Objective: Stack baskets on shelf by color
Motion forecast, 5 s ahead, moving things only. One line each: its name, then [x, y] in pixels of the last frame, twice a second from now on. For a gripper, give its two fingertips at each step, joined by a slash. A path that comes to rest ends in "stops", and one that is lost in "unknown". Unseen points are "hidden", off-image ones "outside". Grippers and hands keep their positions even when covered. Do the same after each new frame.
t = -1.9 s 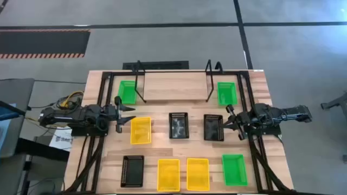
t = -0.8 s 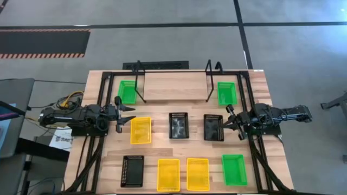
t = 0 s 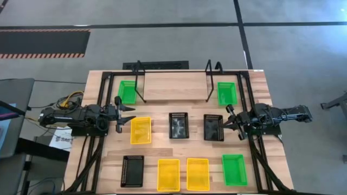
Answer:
robot's left gripper: [135, 110]/[136, 116] [135, 110]/[136, 116] [135, 110]/[136, 116] [135, 109]/[135, 114] [133, 102]/[133, 104] [131, 98]/[132, 99] stops
robot's right gripper: [220, 128]/[220, 127] [220, 128]/[220, 127] [220, 128]/[220, 127] [220, 126]/[219, 125] [230, 119]/[229, 117] [228, 114]/[228, 113] [227, 114]/[227, 113] [227, 114]/[227, 113] [233, 111]/[233, 110] [226, 107]/[225, 106] [229, 95]/[229, 94]

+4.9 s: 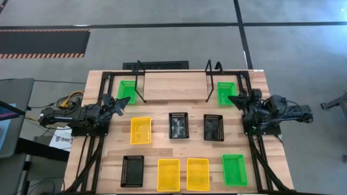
green plastic basket: [227, 93] [227, 93] [227, 93] [227, 93] [227, 93] [227, 94] [228, 95] [232, 88] [222, 75] [196, 69] [176, 75]
robot's right gripper: [228, 97]/[228, 96] [235, 96]/[235, 95] [235, 99]/[239, 98] [234, 94]/[241, 94] [232, 94]/[238, 94] [233, 97]/[239, 97] [233, 105]/[237, 105] [238, 99]/[238, 99] [231, 76]/[231, 76] [201, 76]/[201, 76] [184, 82]/[184, 82]

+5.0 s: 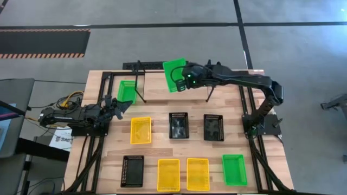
green plastic basket: [176, 75] [182, 75] [185, 76] [188, 76] [191, 76] [192, 76] [184, 74] [179, 73] [181, 76] [183, 79] [188, 81]
robot's right gripper: [184, 82]/[184, 82] [190, 83]/[190, 83] [190, 87]/[190, 87] [200, 84]/[200, 84] [203, 81]/[203, 81] [200, 86]/[200, 86] [193, 89]/[193, 89] [184, 80]/[184, 80] [183, 91]/[183, 91] [193, 88]/[193, 88] [199, 88]/[199, 88]

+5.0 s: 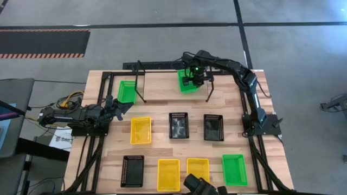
robot's right gripper: [199, 88]/[199, 88] [198, 90]/[199, 90] [195, 92]/[199, 91] [188, 92]/[194, 91] [192, 88]/[198, 87] [186, 81]/[192, 79] [178, 82]/[180, 82] [179, 85]/[180, 85] [185, 86]/[185, 86] [195, 89]/[195, 89] [195, 93]/[195, 93]

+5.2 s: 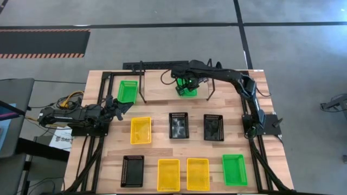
green plastic basket: [187, 84] [187, 84] [190, 84] [192, 84] stops
robot's right gripper: [191, 89]/[191, 89] [170, 89]/[170, 89] [171, 87]/[171, 87] [177, 84]/[177, 84] [180, 86]/[180, 86] [184, 94]/[184, 94] [179, 96]/[179, 96] [177, 94]/[177, 94] [179, 95]/[179, 95] [183, 97]/[183, 97] [185, 97]/[185, 97]

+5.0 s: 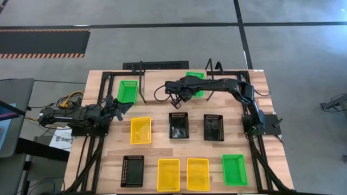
robot's right gripper: [185, 97]/[185, 97] [193, 98]/[193, 98] [198, 97]/[198, 97] [195, 100]/[195, 100] [200, 101]/[200, 101] [200, 100]/[200, 100] [197, 99]/[197, 99] [195, 104]/[195, 104] [181, 115]/[181, 115] [185, 109]/[185, 109] [190, 106]/[190, 106]

